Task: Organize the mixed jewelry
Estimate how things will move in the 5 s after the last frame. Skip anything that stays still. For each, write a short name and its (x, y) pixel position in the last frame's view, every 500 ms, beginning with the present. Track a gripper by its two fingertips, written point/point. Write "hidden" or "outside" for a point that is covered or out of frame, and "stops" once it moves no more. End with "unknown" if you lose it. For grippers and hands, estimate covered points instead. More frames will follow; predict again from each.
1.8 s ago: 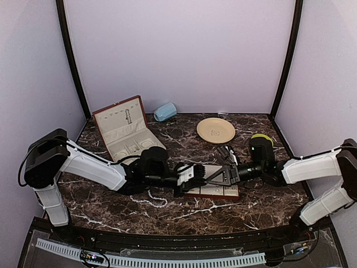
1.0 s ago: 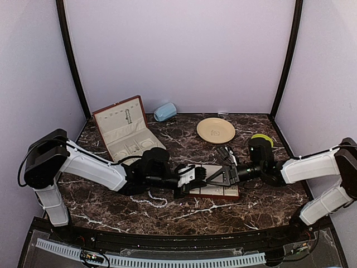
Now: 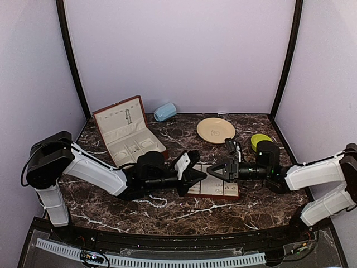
small stud earring: (208, 175) (207, 174) (207, 174) (208, 170) (208, 179) (205, 186) (205, 188) (205, 189) (205, 189) hidden hidden
robot's left gripper: (206, 176)/(206, 176) (206, 176)/(206, 177) (206, 176)/(206, 177) (193, 177)/(198, 187) (167, 159)/(175, 165) (141, 146)/(150, 147) (138, 148)/(147, 149) stops
robot's right gripper: (207, 171)/(209, 173) (206, 171)/(207, 173) (206, 171)/(206, 172) (209, 171)/(210, 171) (209, 178)/(211, 177) (206, 186)/(209, 185) (205, 187)/(208, 186) (205, 188)/(208, 187) (205, 188)/(208, 187) (203, 189)/(206, 188) (201, 191)/(206, 188)

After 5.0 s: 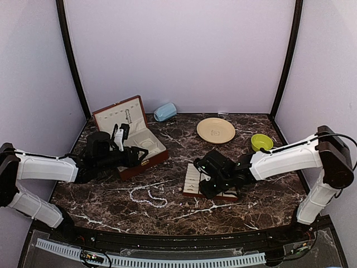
small stud earring: hidden hidden hidden hidden hidden hidden (205, 189) (205, 189) (205, 189) (206, 189) (213, 189)
robot's left gripper: (139, 151)/(147, 152) (139, 153)/(147, 153) (138, 152)/(147, 153) (138, 152)/(147, 153) (138, 153)/(147, 153) (135, 149)/(143, 149) (109, 136)/(121, 134) (101, 134)/(111, 131) stops
robot's right gripper: (201, 191)/(206, 188) (198, 188)/(207, 183) (202, 185)/(204, 184) (204, 187)/(205, 186) (204, 188)/(205, 187) (204, 181)/(209, 179) (195, 176)/(203, 172) (175, 185)/(183, 181) (175, 188)/(183, 183) (172, 188)/(179, 184) (179, 190)/(185, 185)

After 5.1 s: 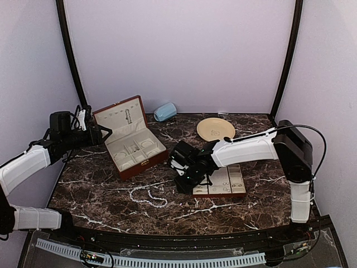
small stud earring: hidden hidden hidden (181, 175) (183, 162) (184, 163) (185, 164) (185, 165) (186, 169) (186, 176) (185, 177)
robot's left gripper: (101, 134)/(111, 132) (101, 134)/(111, 132) (102, 134)/(112, 132) (120, 134)/(127, 138) (164, 156)/(169, 173) (180, 156)/(183, 168) (185, 161)/(186, 168) (186, 166)/(186, 166) (186, 170)/(186, 170) (185, 180)/(185, 181) (186, 182)/(186, 182)
robot's right gripper: (179, 190)/(185, 186) (179, 190)/(182, 188) (178, 188)/(179, 187) (183, 173)/(184, 173) (185, 163)/(185, 163) (187, 164)/(187, 164) (187, 164)/(187, 165) (187, 165)/(187, 166) (190, 159)/(192, 162) (189, 163)/(195, 163) (184, 175)/(189, 174)

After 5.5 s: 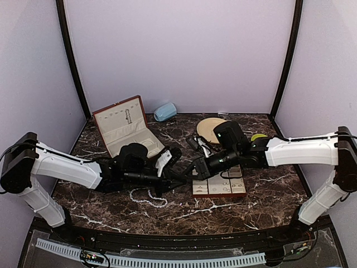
small stud earring: (185, 178) (185, 177) (190, 173) (206, 184) (208, 188) (208, 189) (208, 190) (208, 190) hidden hidden hidden
robot's left gripper: (186, 182)/(186, 182) (186, 182)/(186, 182) (180, 177)/(186, 186) (137, 140)/(147, 144) (125, 125)/(135, 127) (125, 126)/(135, 128) stops
robot's right gripper: (182, 177)/(185, 177) (183, 177)/(184, 177) (191, 173)/(193, 172) (208, 183)/(210, 183) (209, 187)/(212, 187) (209, 189)/(211, 188) (209, 188)/(211, 188) (209, 188)/(211, 187) (208, 188)/(210, 187) stops

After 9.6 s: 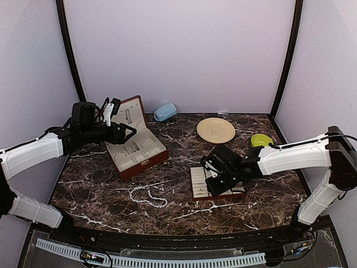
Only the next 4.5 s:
robot's right gripper: (209, 190)/(210, 189) (210, 190)/(211, 189) (211, 191)/(212, 190) (210, 191)/(212, 190) (209, 191)/(211, 190) (210, 190)/(212, 189) (217, 184)/(222, 182) (212, 186)/(217, 184) (208, 181)/(211, 180) (208, 180)/(209, 180)

